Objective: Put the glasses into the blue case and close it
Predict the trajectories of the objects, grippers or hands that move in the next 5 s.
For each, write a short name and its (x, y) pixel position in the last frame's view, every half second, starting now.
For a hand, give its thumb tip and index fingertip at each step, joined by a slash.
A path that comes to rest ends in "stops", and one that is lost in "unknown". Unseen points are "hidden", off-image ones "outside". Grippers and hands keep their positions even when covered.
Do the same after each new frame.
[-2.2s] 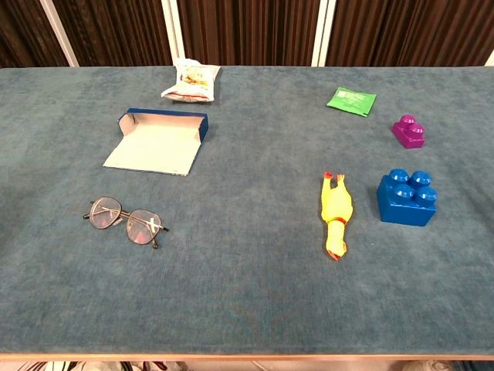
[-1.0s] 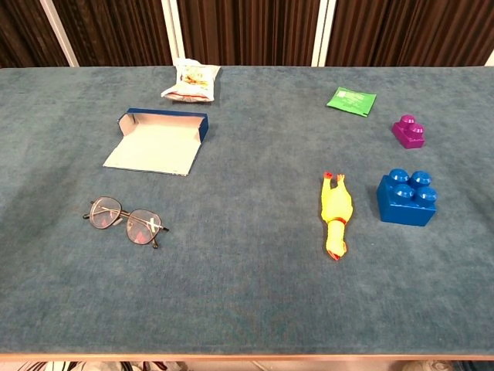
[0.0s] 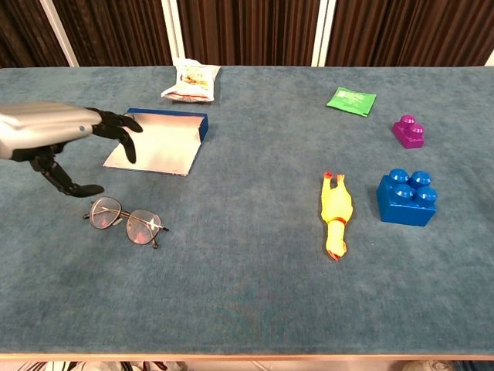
wire-frame glasses: (125, 221) (125, 221) (125, 221) (126, 221) (127, 217) (127, 204) (129, 172) (142, 144) (154, 139) (155, 134) (160, 135)
five-fingered robot hand: (103, 189)/(134, 162) (114, 214)/(137, 194) (118, 217)/(134, 204) (125, 216)/(135, 209) (129, 211)/(133, 207) (126, 198)/(130, 195) (125, 167)/(128, 163) (138, 140)/(141, 136) (152, 135)/(154, 131) (156, 131)/(157, 127) (162, 131)/(163, 127)

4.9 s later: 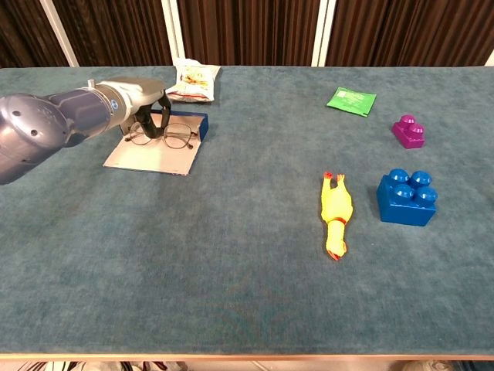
wire-frame glasses: (161, 135) (160, 134) (161, 134) (161, 134) (161, 134) (161, 134) (160, 134) (160, 132) (163, 130) (163, 128) (167, 126)
five-fingered robot hand: (162, 131)/(164, 128) (161, 130)/(162, 127) (161, 127)/(164, 121) (151, 116)/(162, 97) (135, 130)/(153, 106) (136, 155)/(154, 126) (142, 161)/(156, 129) (145, 163)/(159, 131) (150, 159)/(162, 128) (152, 156)/(163, 128) (157, 152)/(169, 124)

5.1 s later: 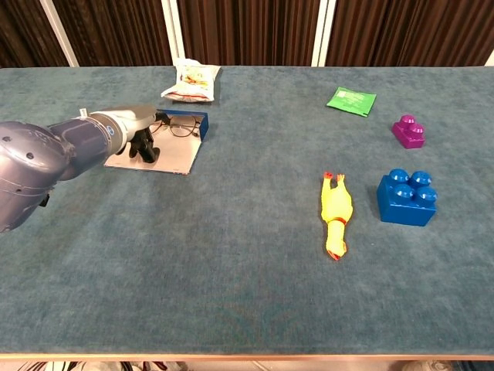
wire-frame glasses: (168, 125) (169, 125) (169, 125) (169, 125) (169, 125) (169, 125) (169, 125) (170, 121) (170, 115) stops
blue glasses case: (158, 141) (158, 141) (158, 141) (158, 141) (158, 141) (158, 141) (159, 140) (161, 134) (163, 122) stops
five-fingered robot hand: (158, 151)/(170, 123) (154, 149)/(166, 116) (139, 168)/(161, 120) (136, 185)/(165, 129) (144, 174)/(169, 130) (149, 179)/(174, 134) (160, 173)/(183, 135) (166, 165)/(186, 133) (164, 144)/(181, 118) (153, 132)/(162, 117) (146, 134)/(148, 126)

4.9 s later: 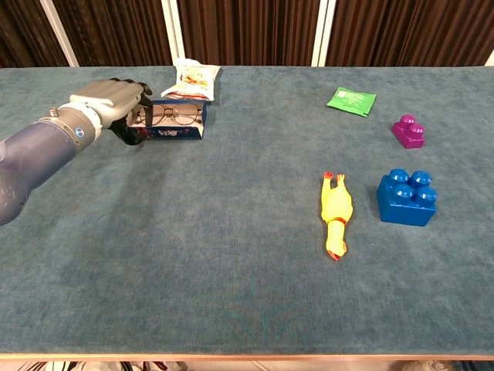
wire-frame glasses: (168, 114) (168, 114) (168, 117) (164, 132) (155, 141) (168, 145) hidden hidden hidden hidden hidden
blue glasses case: (161, 120) (161, 120) (161, 121) (149, 132) (144, 137) (159, 141) (165, 146) (169, 144) stops
five-fingered robot hand: (147, 134)/(149, 126) (144, 134)/(144, 127) (143, 131)/(144, 124) (125, 131)/(127, 122) (119, 127)/(121, 117) (136, 128)/(139, 119) (146, 126)/(149, 123) (155, 120)/(157, 118) (162, 120)/(165, 119) (164, 117)/(176, 95) (132, 96)/(151, 47)

